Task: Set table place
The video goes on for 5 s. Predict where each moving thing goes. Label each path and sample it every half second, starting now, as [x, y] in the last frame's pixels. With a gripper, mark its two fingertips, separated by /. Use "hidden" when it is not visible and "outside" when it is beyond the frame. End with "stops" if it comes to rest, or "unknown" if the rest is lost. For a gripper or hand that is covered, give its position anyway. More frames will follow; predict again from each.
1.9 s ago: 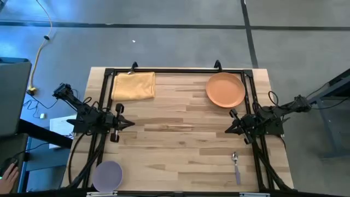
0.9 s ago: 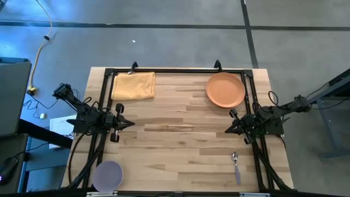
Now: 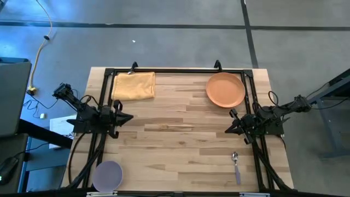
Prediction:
purple bowl: [108, 176] [108, 176] [108, 176] [108, 176] [108, 176] [108, 176] [108, 176] [108, 176] [110, 175] [115, 171] [121, 167]
robot's left gripper: [133, 118]/[133, 118] [132, 110]/[132, 110] [131, 99]/[131, 99] [122, 125]/[122, 125] [110, 145]/[110, 145] [114, 144]/[114, 148] [116, 155]/[114, 161] [116, 159]/[115, 165] [113, 159]/[112, 165] [112, 163]/[112, 163] [118, 164]/[118, 164]

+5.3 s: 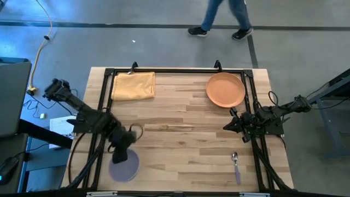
purple bowl: [124, 165] [139, 132] [143, 117] stops
robot's left gripper: [125, 153]/[125, 153] [133, 120]/[133, 120] [134, 111]/[134, 111] [135, 111]/[136, 111] [133, 109]/[137, 112] [138, 105]/[141, 109] [170, 120]/[169, 125] [171, 118]/[171, 123] [165, 110]/[165, 116] [153, 107]/[153, 113] [144, 102]/[144, 108]
robot's right gripper: [223, 129]/[223, 129] [223, 128]/[223, 128] [223, 128]/[223, 128] [223, 128]/[223, 128] [223, 126]/[223, 126] [223, 126]/[223, 126] [222, 124]/[222, 124] [223, 115]/[223, 115] [207, 110]/[207, 110] [190, 111]/[190, 111] [187, 111]/[187, 110]

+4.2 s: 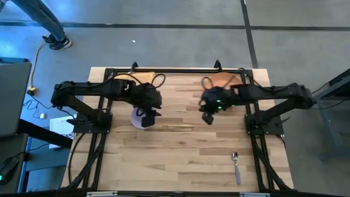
gold fork: [177, 126] [177, 126] [177, 126] [177, 126] [177, 126] [177, 126] [177, 125] [177, 124] [181, 121] [188, 118] [207, 120]
robot's left gripper: [160, 109]/[160, 115] [148, 104]/[148, 110] [144, 102]/[143, 108] stops
robot's right gripper: [198, 110]/[198, 110] [188, 111]/[188, 111] [185, 112]/[185, 111] [177, 120]/[179, 117] [174, 125]/[173, 121] [174, 128]/[173, 124] [174, 128]/[174, 125] [174, 126]/[174, 126] [175, 124]/[175, 124] [186, 116]/[186, 116] [207, 117]/[207, 117]

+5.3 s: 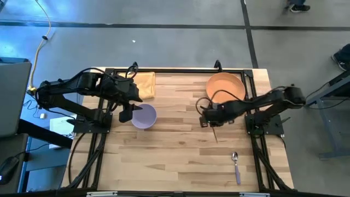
gold fork: [213, 127] [216, 130] stops
orange plate: [225, 90] [225, 90] [225, 90] [225, 90] [225, 90] [225, 90] [225, 90] [225, 90] [225, 90] [224, 89] [206, 87]
robot's right gripper: [211, 124]/[211, 124] [215, 127]/[215, 127] [214, 127]/[215, 127] [217, 129]/[219, 129] [218, 108]/[221, 108] [209, 101]/[212, 100] [206, 101]/[208, 100] [208, 98]/[211, 97] [208, 99]/[210, 98] [208, 101]/[208, 101] [200, 99]/[200, 99]

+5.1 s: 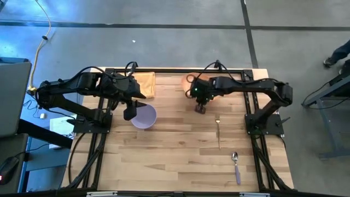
purple bowl: [143, 116] [143, 116] [143, 116] [143, 116] [143, 116] [143, 116] [143, 116] [143, 116] [143, 116] [148, 114] [162, 113]
orange plate: [202, 87] [180, 108] [178, 116] stops
robot's left gripper: [146, 98]/[146, 105] [146, 98]/[146, 105] [146, 98]/[146, 105] [146, 98]/[146, 105] [146, 98]/[146, 105] [140, 103]/[141, 109] [140, 121]/[140, 127] [142, 126]/[142, 131] [142, 125]/[142, 130] [142, 127]/[142, 128] [151, 120]/[151, 120]
robot's right gripper: [196, 101]/[196, 101] [193, 123]/[193, 123] [191, 132]/[191, 132] [190, 132]/[190, 132] [190, 133]/[188, 131] [189, 127]/[187, 123] [183, 110]/[182, 105] [182, 105]/[181, 100] [182, 105]/[181, 100] [183, 102]/[183, 97] [195, 95]/[194, 90]

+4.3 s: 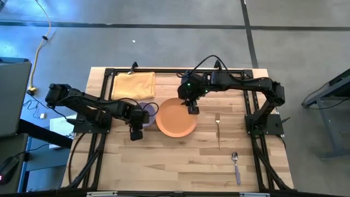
purple bowl: [143, 115] [157, 113] [171, 112] [179, 112] [179, 113] stops
robot's left gripper: [142, 127]/[142, 128] [142, 122]/[142, 122] [167, 122]/[167, 122] [176, 125]/[176, 125] [176, 126]/[176, 126] [177, 124]/[176, 127] [176, 120]/[175, 124] [163, 109]/[163, 115] [156, 100]/[156, 105] stops
robot's right gripper: [182, 104]/[181, 100] [190, 98]/[189, 93] [199, 93]/[199, 88] [203, 94]/[202, 89] [204, 94]/[203, 89] [203, 94]/[203, 89] [207, 95]/[207, 90] [220, 98]/[222, 94] [216, 119]/[220, 118] [215, 127]/[219, 126] [216, 126]/[220, 126]

